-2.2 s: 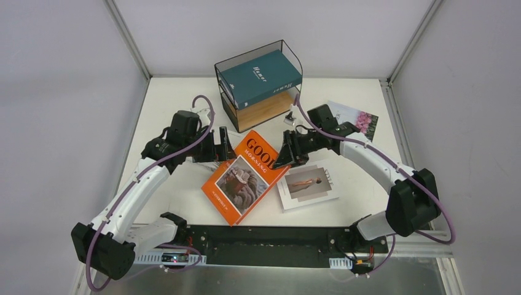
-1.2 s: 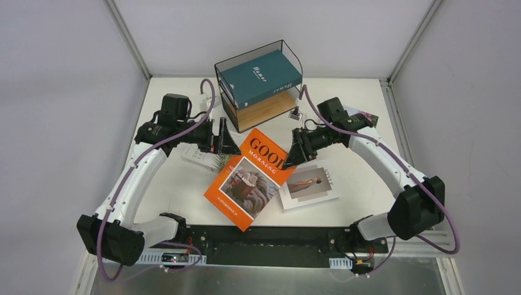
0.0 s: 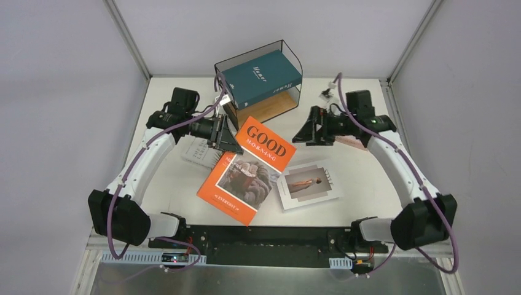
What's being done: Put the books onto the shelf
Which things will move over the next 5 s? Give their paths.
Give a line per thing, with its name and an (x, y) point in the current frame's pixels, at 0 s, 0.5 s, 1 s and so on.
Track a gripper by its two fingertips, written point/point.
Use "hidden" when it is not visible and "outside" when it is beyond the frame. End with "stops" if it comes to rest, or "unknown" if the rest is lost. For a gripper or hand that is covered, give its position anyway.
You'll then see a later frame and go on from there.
orange Good Morning book: (247, 170) (256, 135) (265, 102) (269, 98) (267, 93) (267, 111) (267, 130) (267, 137) (263, 123) (254, 101) (251, 92)
robot's left gripper: (242, 149)/(244, 149) (240, 108)/(243, 106) (245, 96)/(248, 93) (249, 93)/(251, 90) (244, 93)/(247, 88) (203, 99)/(224, 96) (212, 118)/(229, 116) (233, 132)/(237, 129) (233, 121)/(234, 118) (223, 106)/(224, 101) (222, 101)/(222, 95)
robot's right gripper: (293, 141)/(305, 143) (292, 143)/(304, 151) (286, 140)/(293, 148) (274, 133)/(277, 136) (275, 123)/(273, 124) (305, 114)/(307, 115) (296, 145)/(296, 145) (297, 147)/(295, 147) (300, 128)/(301, 135) (301, 123)/(304, 129) (267, 121)/(272, 125)

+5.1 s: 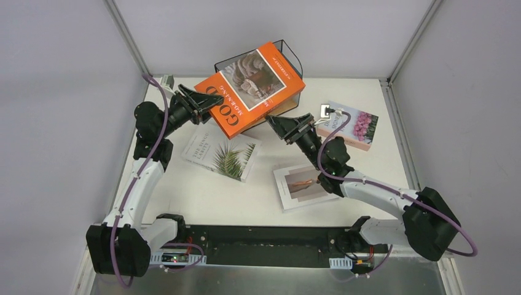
orange Good Morning book: (250, 90) (265, 81) (279, 72) (289, 65) (276, 71) (265, 74) stops
robot's left gripper: (222, 101)/(221, 95) (221, 100)/(221, 95) (220, 110)/(221, 96) (205, 118)/(213, 105) (201, 125)/(210, 113) stops
robot's right gripper: (266, 115)/(271, 118) (257, 103)/(261, 107) (270, 98)/(272, 101) (292, 77)/(294, 83) (280, 79)/(281, 86) (268, 83)/(269, 90) (263, 75)/(265, 91) (265, 79)/(269, 98) (269, 90)/(276, 108) (280, 97)/(280, 98) (275, 92)/(275, 93)

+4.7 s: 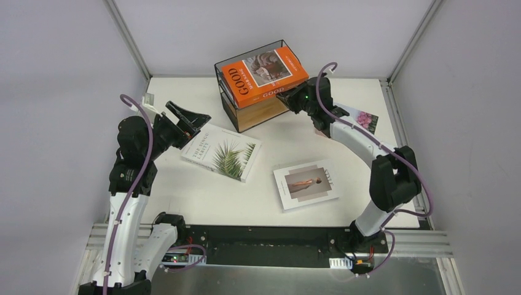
white palm leaf book: (221, 152) (221, 152) (221, 152) (221, 152) (221, 152) (227, 150) (232, 150) (231, 150) (235, 152) (245, 155) (252, 157)
white book with figure photo: (306, 185) (306, 185) (306, 185) (306, 185) (307, 186) (309, 190) (310, 193) (311, 193) (323, 188) (344, 181) (344, 181)
robot's left gripper: (199, 127)/(209, 115) (199, 127)/(208, 115) (204, 132)/(215, 122) (184, 146)/(203, 133) (178, 151)/(192, 135) (189, 152)/(200, 136) (206, 169)/(218, 155) (186, 141)/(200, 125) (193, 144)/(205, 128) (214, 166)/(227, 152) (214, 175)/(228, 162)
robot's right gripper: (278, 94)/(279, 95) (273, 90)/(273, 91) (272, 98)/(279, 111) (265, 143)/(273, 156) (248, 147)/(254, 158) (251, 153)/(261, 163) (279, 160)/(294, 169) (252, 194)/(262, 193) (285, 201)/(297, 200) (285, 174)/(307, 179) (279, 156)/(295, 165)

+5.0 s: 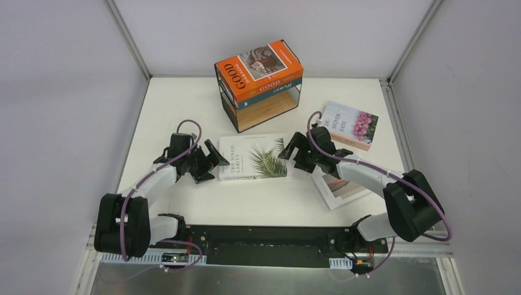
white palm leaf book: (252, 157) (252, 154) (250, 151) (252, 153) (257, 152) (261, 152) (260, 150) (260, 150) (262, 149) (263, 147) (266, 142)
robot's left gripper: (214, 175)/(229, 162) (220, 169)/(233, 157) (220, 169)/(232, 156) (221, 168)/(233, 155) (226, 165)/(229, 161) (231, 159)/(231, 158) (229, 153)/(229, 153) (232, 156)/(232, 156) (240, 155)/(240, 155) stops
robot's right gripper: (279, 156)/(294, 165) (284, 159)/(287, 160) (283, 153)/(283, 153) (286, 156)/(286, 156) (291, 154)/(291, 154) (291, 146)/(306, 160) (299, 151)/(306, 171) (281, 159)/(288, 178) (270, 156)/(274, 175) (267, 149)/(268, 168) (276, 143)/(277, 153)

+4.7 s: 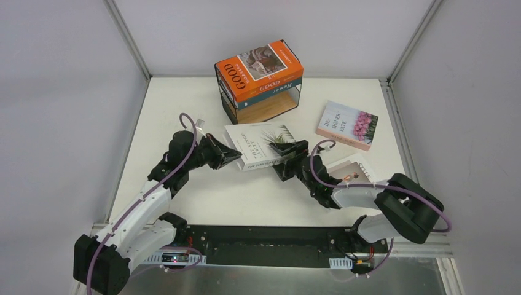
white palm leaf book: (263, 146) (268, 140) (270, 142) (289, 135) (289, 129) (279, 120) (273, 113) (268, 110) stops
robot's left gripper: (241, 153)/(241, 153) (242, 154)/(242, 154) (244, 159)/(244, 159) (227, 161)/(242, 150) (212, 156)/(228, 147) (209, 163)/(225, 154) (207, 167)/(222, 157) (204, 170)/(218, 161) stops
robot's right gripper: (271, 144)/(272, 161) (277, 144)/(278, 151) (276, 142)/(277, 149) (300, 135)/(301, 142) (295, 133)/(296, 140) (287, 119)/(288, 125) (281, 116)/(281, 122) (271, 108)/(272, 116) (273, 113)/(277, 129) (270, 113)/(273, 125) (267, 115)/(275, 132)

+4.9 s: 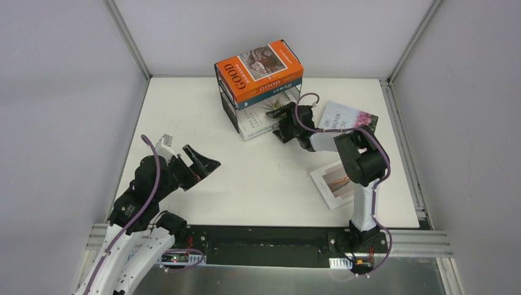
robot's left gripper: (205, 172)/(219, 162) (205, 173)/(220, 162) (206, 173)/(221, 162) (206, 173)/(220, 163) (204, 175)/(218, 165) (204, 177)/(218, 167) (204, 177)/(218, 167) (204, 177)/(218, 167) (215, 175)/(232, 166) (235, 171)/(253, 167) (232, 170)/(251, 167)
robot's right gripper: (267, 114)/(274, 130) (271, 122)/(281, 138) (281, 137)/(281, 137) (279, 130)/(279, 130) (274, 126)/(274, 126) (271, 123)/(271, 123) (262, 122)/(262, 122) (268, 130)/(268, 131) (326, 132)/(340, 148) (358, 147)/(369, 168) (361, 149)/(372, 169)

